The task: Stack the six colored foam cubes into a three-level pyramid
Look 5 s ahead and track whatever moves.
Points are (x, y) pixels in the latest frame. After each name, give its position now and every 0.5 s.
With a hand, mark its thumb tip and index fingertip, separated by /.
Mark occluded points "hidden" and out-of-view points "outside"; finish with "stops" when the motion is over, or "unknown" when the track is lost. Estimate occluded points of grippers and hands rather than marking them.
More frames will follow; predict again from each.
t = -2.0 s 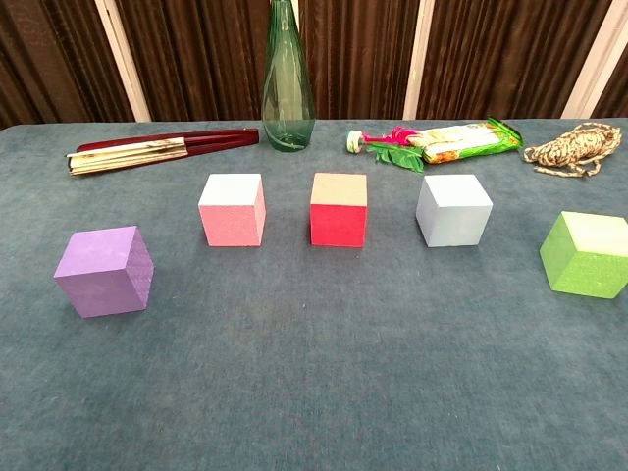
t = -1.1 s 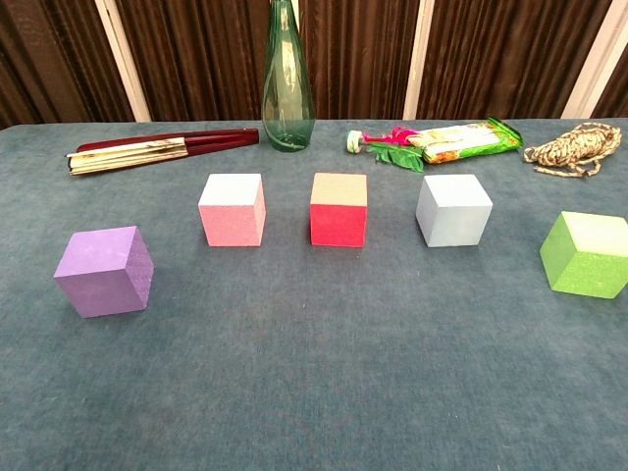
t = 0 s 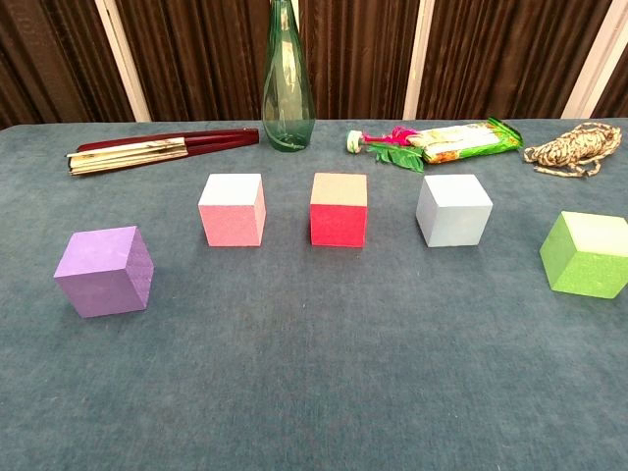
pink foam cube: (233, 209) (233, 209) (233, 209) (233, 209) (236, 205) (257, 200) (279, 206) (286, 209) stops
left robot hand: outside (146, 162)/(189, 65) (194, 189)/(232, 105) (222, 215)/(256, 140) (234, 216)/(265, 147) (258, 207)/(283, 138) (281, 212)/(302, 143) (290, 216)/(311, 148) (291, 219)/(313, 150) (286, 227)/(312, 153) (272, 216)/(300, 141)

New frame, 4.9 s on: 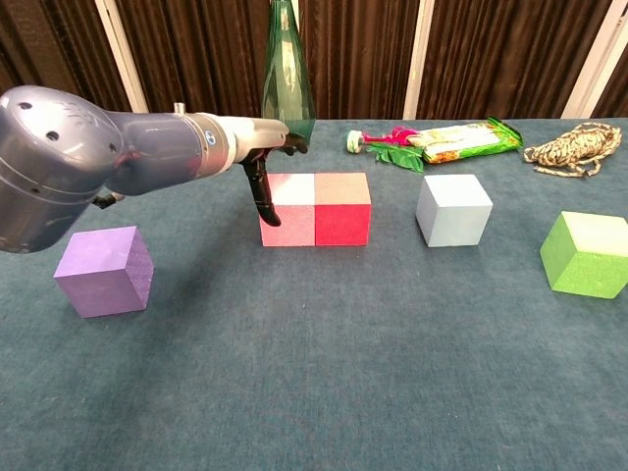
light blue foam cube: (453, 210) (453, 210) (453, 210) (453, 210) (453, 210) (453, 210) (454, 211) (451, 210) (425, 206) (419, 200) (414, 197)
left robot hand: (277, 224)/(305, 151) (252, 184)/(282, 99) outside outside outside outside outside outside outside outside outside
right robot hand: outside outside outside outside (514, 187)/(476, 99) (458, 208)/(425, 139) (471, 218)/(441, 155) (468, 216)/(443, 153) (441, 208)/(416, 144) (433, 201)/(418, 140) (427, 195)/(423, 138)

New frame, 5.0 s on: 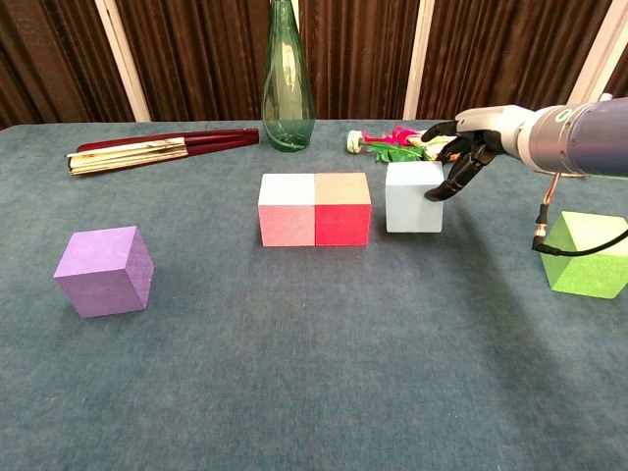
light blue foam cube: (414, 197) (407, 196) (402, 204) (397, 200) (396, 202) (394, 209) stops
right robot hand: (427, 195)/(423, 138) (420, 197)/(413, 136) (416, 208)/(406, 143) (411, 204)/(406, 141) (410, 207)/(404, 142) (408, 214)/(399, 148) (407, 216)/(399, 150) (408, 221)/(399, 155) (412, 226)/(401, 161) (438, 218)/(426, 148) (462, 239)/(441, 163)

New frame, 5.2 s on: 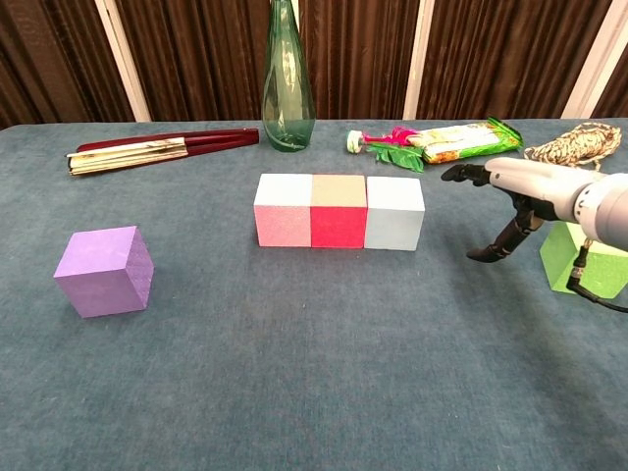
green foam cube: (588, 254) (588, 254) (588, 254) (588, 254) (588, 254) (588, 254) (588, 254) (587, 254) (568, 238) (497, 175) (418, 151)
right robot hand: (469, 255)/(443, 178) (461, 267)/(433, 192) (450, 273)/(423, 198) (443, 273)/(419, 197) (457, 264)/(430, 188) (510, 255)/(478, 177) (569, 263)/(533, 187) (587, 264)/(554, 189) (567, 248)/(539, 173) (495, 185)/(470, 109) (414, 160)/(392, 81)

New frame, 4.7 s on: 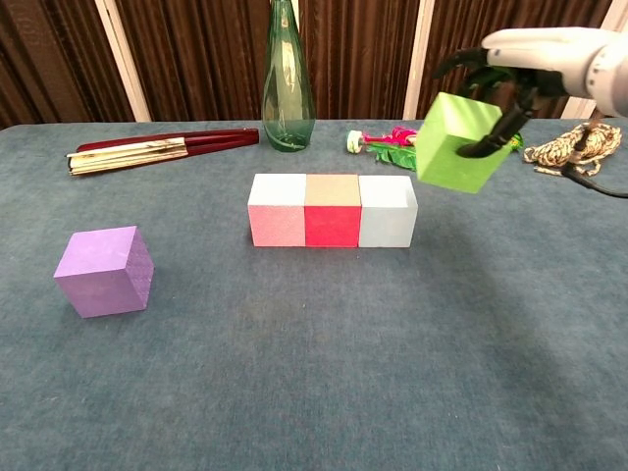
green foam cube: (461, 142) (389, 156) (376, 167) stops
right robot hand: (459, 152)/(435, 76) (384, 166)/(363, 84) (365, 175)/(348, 106) (358, 167)/(343, 103) (361, 167)/(343, 102) (361, 167)/(340, 103) (360, 169)/(338, 105) (360, 172)/(337, 108) (360, 174)/(337, 109) (361, 174)/(339, 115) (364, 182)/(338, 125)

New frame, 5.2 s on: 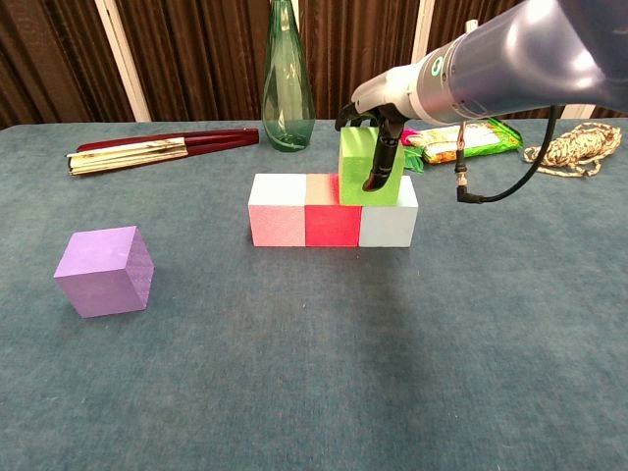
purple foam cube: (106, 272) (106, 272) (106, 272) (106, 272) (106, 272) (106, 272) (106, 272) (106, 273) (115, 242) (196, 130) (281, 114)
left robot hand: outside outside outside outside (0, 253)/(29, 153) (38, 280)/(76, 177) (72, 297)/(107, 199) (83, 289)/(112, 198) (91, 257)/(121, 165) (172, 141)/(202, 48) (262, 121)/(292, 39)
right robot hand: (365, 187)/(338, 127) (359, 184)/(331, 121) (435, 138)/(403, 61) outside outside outside outside outside outside outside outside

